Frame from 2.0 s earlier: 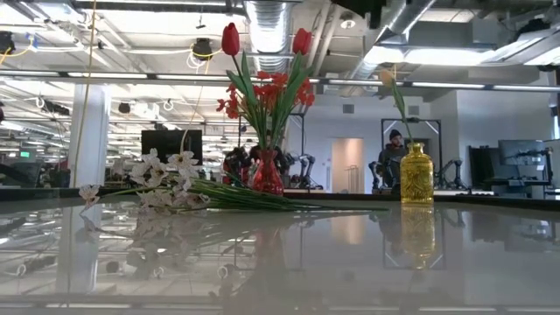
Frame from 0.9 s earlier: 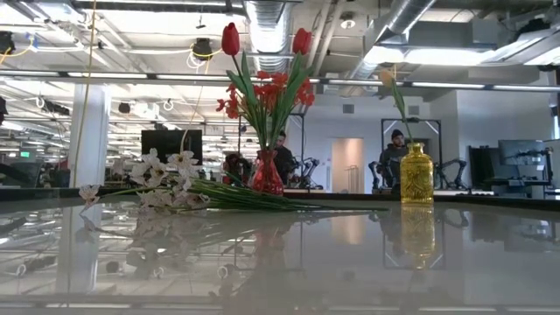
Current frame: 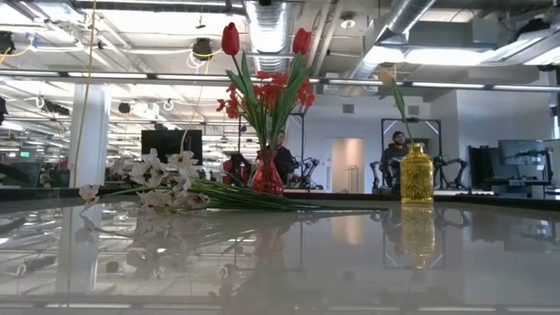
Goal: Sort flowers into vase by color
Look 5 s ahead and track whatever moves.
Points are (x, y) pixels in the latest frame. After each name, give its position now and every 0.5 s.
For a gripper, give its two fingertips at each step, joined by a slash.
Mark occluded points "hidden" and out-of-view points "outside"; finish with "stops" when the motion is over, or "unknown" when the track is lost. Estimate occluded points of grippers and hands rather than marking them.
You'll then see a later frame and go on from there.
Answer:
pale yellow tulip: hidden hidden (403, 30) (407, 56) (410, 63) (411, 73) (406, 98) (402, 112) stops
robot's left gripper: outside outside outside (249, 26)/(251, 9) (220, 32)/(224, 16) (208, 47)/(213, 30) (208, 48)/(213, 30) (208, 52)/(212, 34) (200, 69)/(204, 52) (184, 93)/(187, 77) (183, 108)/(186, 92)
robot's right gripper: outside outside (400, 27)/(400, 27) (406, 67)/(406, 67) (407, 75)/(407, 75) (411, 92)/(411, 92) (405, 94)/(410, 97) (416, 84)/(425, 90) (416, 38)/(418, 55) (384, 58)/(382, 78) (314, 148)/(314, 158)

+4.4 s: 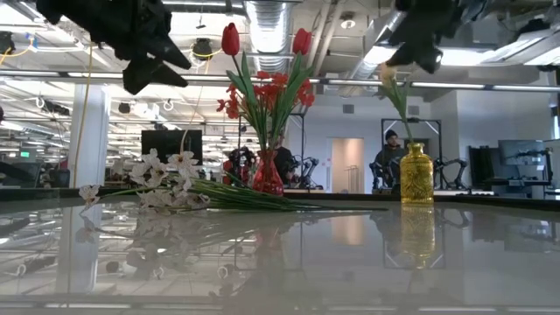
white flower bunch: (203, 187) (203, 187) (203, 187) (219, 156) (335, 65) (412, 23) (424, 32) (427, 49) (422, 69) (420, 74) (419, 74)
robot's left gripper: (187, 84)/(190, 69) (183, 108)/(186, 92) (182, 109)/(185, 91) (184, 110)/(190, 93) (189, 104)/(196, 86) (192, 101)/(200, 85) (195, 95)/(204, 77) (194, 95)/(203, 79) (192, 97)/(201, 81) stops
robot's right gripper: (388, 43)/(386, 64) (330, 127)/(327, 140) (302, 204)/(305, 206) (328, 219)/(328, 219) (348, 19)/(348, 19) outside (425, 51)/(425, 51) (426, 78)/(426, 78) (421, 92)/(421, 92) (414, 98)/(414, 98) (414, 98)/(414, 98)

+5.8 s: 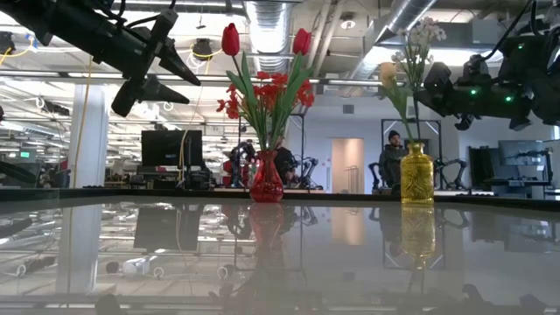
white flower bunch: (417, 75) (412, 74) (408, 77) (406, 97) (404, 108) stops
robot's left gripper: (191, 99)/(200, 84) (191, 99)/(201, 84) (192, 99)/(202, 83) (193, 99)/(202, 82) (193, 99)/(202, 82) (191, 103)/(199, 87) (193, 96)/(196, 78) (63, 85)/(29, 45) outside outside (138, 90)/(138, 90)
robot's right gripper: (414, 97)/(415, 98) (408, 98)/(409, 99) (408, 98)/(410, 100) (404, 99)/(410, 104) (399, 100)/(407, 107) (398, 99)/(407, 105) (432, 110)/(436, 113) (443, 64)/(438, 80) (434, 57)/(425, 75) (429, 58)/(420, 79) outside

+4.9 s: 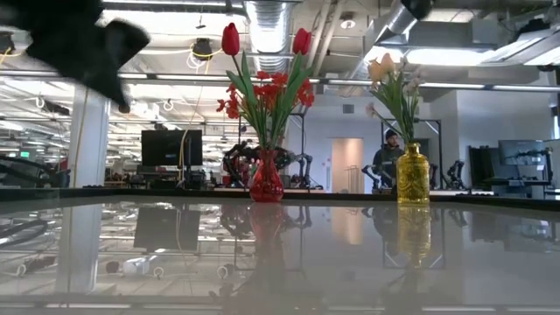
white flower bunch: hidden hidden hidden hidden (52, 80) (86, 74) (175, 70) (224, 29) (229, 34) (247, 37) (310, 32)
robot's left gripper: (124, 108)/(124, 108) (25, 88)/(4, 80) outside outside (101, 73)/(100, 72) (135, 102)/(135, 101) (224, 85)/(225, 85) (267, 32)/(267, 32) (271, 42)/(271, 42) (274, 50)/(275, 48) (278, 53)/(285, 23)
robot's right gripper: outside outside (378, 9)/(368, 30) (365, 6)/(356, 24) outside/(342, 0) (339, 48)/(325, 55) (330, 66)/(316, 70) (315, 29)/(306, 25) (322, 44)/(312, 39) (302, 66)/(296, 59) (339, 77)/(338, 77)

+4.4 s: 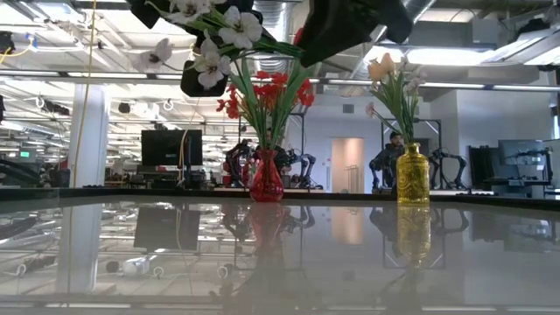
white flower bunch: (235, 38) (297, 33) (360, 28) (398, 25) hidden hidden hidden hidden hidden hidden hidden
robot's left gripper: (273, 46)/(273, 46) (275, 64)/(282, 40) outside outside outside outside outside outside outside outside outside
robot's right gripper: (302, 66)/(295, 58) (320, 70)/(319, 69) (375, 25)/(374, 26) (410, 51)/(411, 52) (415, 1)/(414, 2) outside outside outside outside outside outside

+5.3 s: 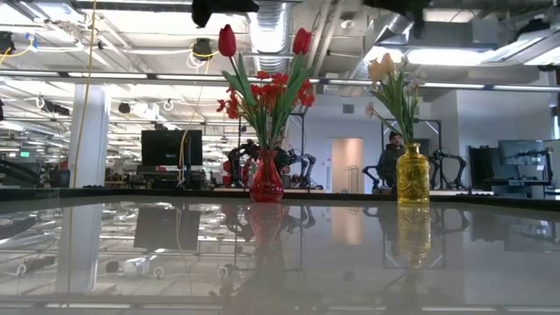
white flower bunch: hidden (444, 33) (442, 53) (436, 73) (424, 88) (419, 99) (421, 104) (423, 108) stops
robot's left gripper: (259, 9)/outside outside outside outside outside (251, 2)/outside (251, 2)/outside (247, 8)/outside (251, 1)/outside outside outside
robot's right gripper: outside (413, 75)/(414, 75) (429, 100)/(430, 101) (420, 109)/(421, 109) (413, 123)/(414, 123) (407, 131)/(413, 132) (411, 133)/(429, 135) (437, 74)/(444, 92) outside outside (360, 54)/(360, 54)

